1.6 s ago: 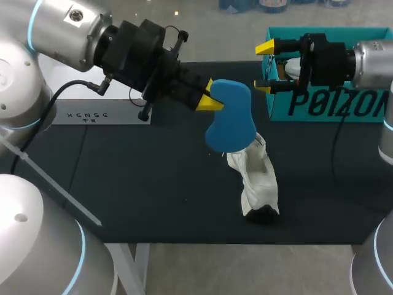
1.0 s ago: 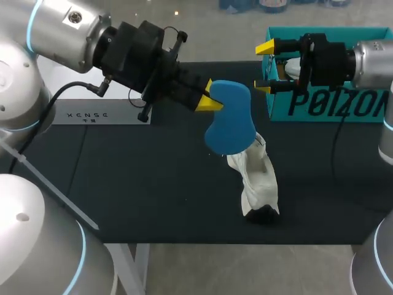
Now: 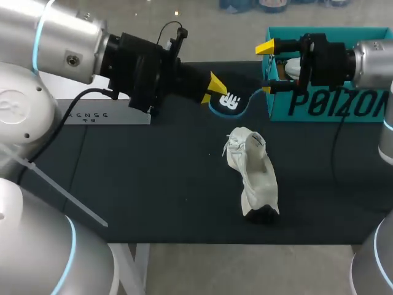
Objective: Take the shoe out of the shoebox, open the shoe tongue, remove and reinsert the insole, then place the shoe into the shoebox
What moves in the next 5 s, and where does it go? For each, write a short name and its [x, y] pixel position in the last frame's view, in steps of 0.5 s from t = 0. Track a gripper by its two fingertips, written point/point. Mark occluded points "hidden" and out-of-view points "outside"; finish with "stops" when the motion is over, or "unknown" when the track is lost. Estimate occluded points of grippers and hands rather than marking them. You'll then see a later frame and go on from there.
black and blue insole: [236, 95] [238, 94] [240, 94] [244, 92] [251, 89] [254, 83] [255, 72] [254, 76] [254, 79] stops
robot's left gripper: [225, 94]/[224, 95] [230, 97]/[229, 98] [233, 99]/[233, 100] [236, 92]/[235, 94] [244, 89]/[243, 90] [245, 85]/[244, 87] [245, 88]/[244, 89] [245, 89]/[240, 97] [225, 71]/[202, 102] [203, 32]/[171, 60] [215, 13]/[175, 33]
robot's right gripper: [255, 52]/[254, 82] [255, 52]/[254, 82] [255, 52]/[254, 82] [255, 52]/[254, 82] [255, 52]/[254, 82] [255, 58]/[255, 77] [255, 67]/[255, 68] stops

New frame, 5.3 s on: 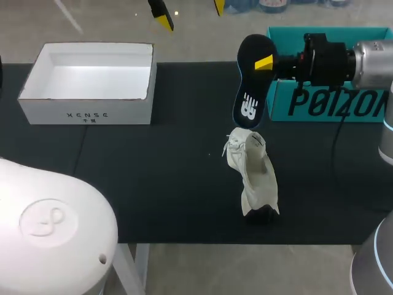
robot's left gripper: [216, 16]/[173, 29] [218, 15]/[174, 22] [237, 9]/[193, 9] [238, 9]/[193, 9] [238, 9]/[193, 9] [238, 9]/[193, 9] outside/[190, 6] [207, 12]/[166, 31] [195, 26]/[164, 55] [201, 36]/[186, 73] [210, 49]/[210, 86]

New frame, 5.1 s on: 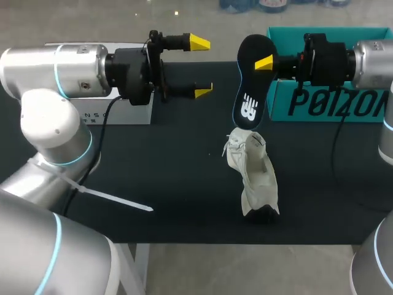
black and blue insole: [254, 79] [254, 79] [254, 79] [254, 79] [254, 79] [254, 79] [254, 78] [251, 81] [244, 82] [236, 86] [234, 92]
robot's left gripper: [210, 49]/[212, 85] [218, 49]/[216, 83] [238, 54]/[233, 86] [243, 61]/[238, 83] [249, 63]/[244, 83] [249, 70]/[248, 77] [248, 74]/[248, 75] [244, 74]/[244, 76] [237, 75]/[236, 77] [228, 78]/[228, 79] [228, 84]/[227, 85]
robot's right gripper: [255, 67]/[255, 68] [255, 67]/[255, 68] [255, 67]/[255, 68] [255, 67]/[255, 68] [255, 67]/[255, 68] [255, 67]/[255, 68] [255, 66]/[255, 68] [255, 59]/[255, 76] [265, 54]/[267, 82] [301, 70]/[313, 90] [305, 70]/[322, 88]

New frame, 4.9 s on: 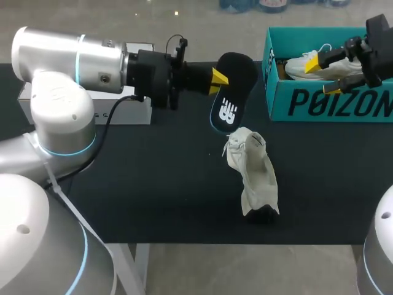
black and blue insole: [234, 92] [235, 93] [238, 95] [241, 96] [243, 95] [243, 95] [243, 95] [243, 95] [245, 102] [249, 136] [251, 172]
robot's left gripper: [227, 84]/[227, 85] [228, 85]/[228, 87] [232, 87]/[232, 89] [234, 88]/[233, 89] [236, 87]/[236, 88] [236, 87]/[236, 88] [236, 87]/[236, 88] [236, 87]/[236, 88] [237, 87]/[236, 89] [245, 130]/[244, 131] [244, 162]/[244, 163]
robot's right gripper: [305, 71]/[322, 89] [322, 76]/[347, 83] [356, 61]/[385, 63] [347, 64]/[379, 65] stops

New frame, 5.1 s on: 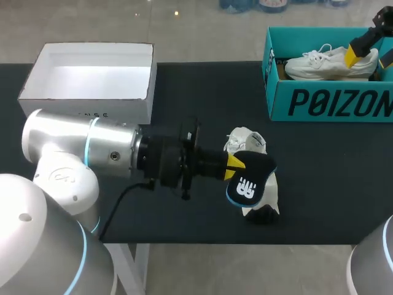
black and blue insole: [251, 177] [242, 197] [241, 185] [255, 181] [257, 182] [258, 182] [256, 178] [254, 174] [253, 169] stops
robot's left gripper: [244, 168]/[243, 169] [236, 189]/[235, 191] [236, 178]/[235, 179] [250, 175]/[249, 176] [255, 178]/[255, 179] [252, 179]/[251, 180] [248, 179]/[248, 180] [248, 174]/[248, 176] [247, 172]/[247, 173] [248, 173]/[247, 176] [253, 159]/[247, 179]

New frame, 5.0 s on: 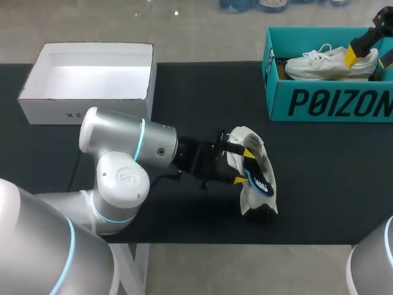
black and blue insole: [255, 171] [256, 168] [257, 165] stops
robot's left gripper: [253, 159]/[247, 179] [257, 173]/[257, 174] [254, 170]/[254, 172] [255, 169]/[255, 170] [261, 155]/[250, 177] [263, 164]/[257, 178] [259, 171]/[258, 173] [259, 165]/[258, 166] [262, 167]/[257, 175] [262, 162]/[252, 179] [261, 174]/[260, 176]

